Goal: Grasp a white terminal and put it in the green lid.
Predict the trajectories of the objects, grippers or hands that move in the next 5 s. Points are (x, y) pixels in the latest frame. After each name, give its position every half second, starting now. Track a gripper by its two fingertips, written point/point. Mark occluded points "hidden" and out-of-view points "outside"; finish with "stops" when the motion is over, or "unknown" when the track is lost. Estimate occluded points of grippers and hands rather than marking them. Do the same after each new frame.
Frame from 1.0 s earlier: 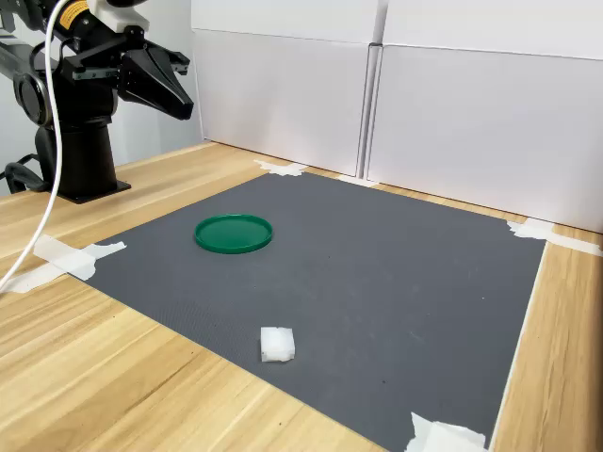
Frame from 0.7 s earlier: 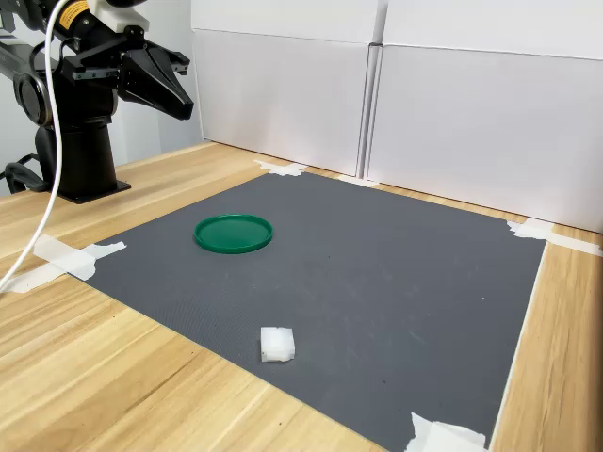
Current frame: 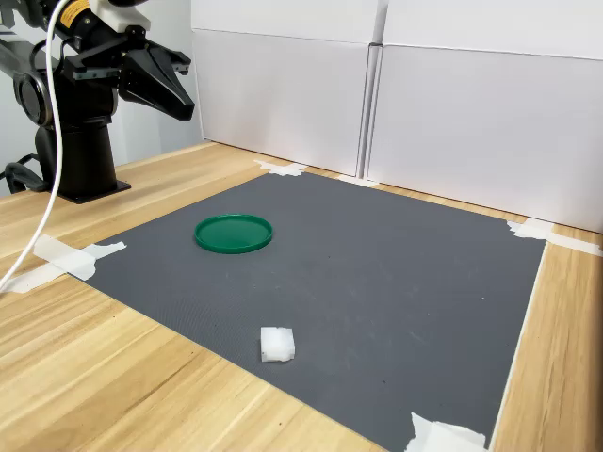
white terminal block: (277, 345) (277, 345) (277, 345) (277, 345) (277, 345) (277, 345) (277, 345) (277, 345) (277, 346) (278, 341) (293, 279)
gripper: (190, 118)/(190, 118) (219, 109)/(219, 109) (264, 111)/(264, 111) (302, 135)/(302, 135) (315, 165)/(323, 177) (261, 237)/(268, 274) (271, 275)/(272, 331) (276, 287)/(269, 341) (269, 315)/(263, 372) (268, 332)/(265, 364) (274, 279)/(272, 305)

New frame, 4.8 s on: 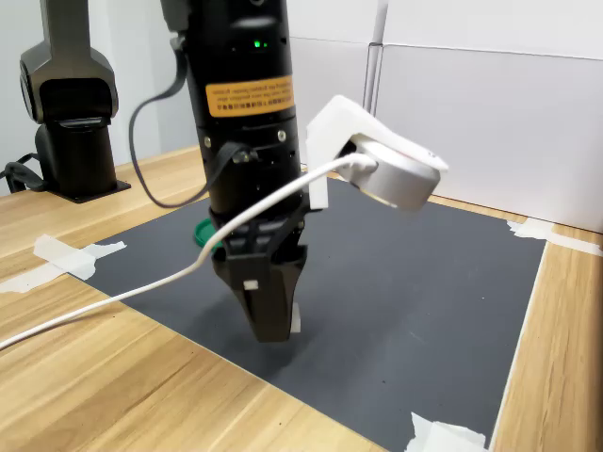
white terminal block: (284, 316) (308, 224) hidden hidden hidden (225, 229) stops
gripper: (273, 304)/(271, 333) (296, 218)/(300, 237) (286, 169)/(295, 182) (227, 189)/(236, 202) (221, 205)/(233, 217) (214, 209)/(232, 229) (229, 187)/(241, 199) (290, 82)/(290, 82) outside outside (191, 29)/(191, 29)

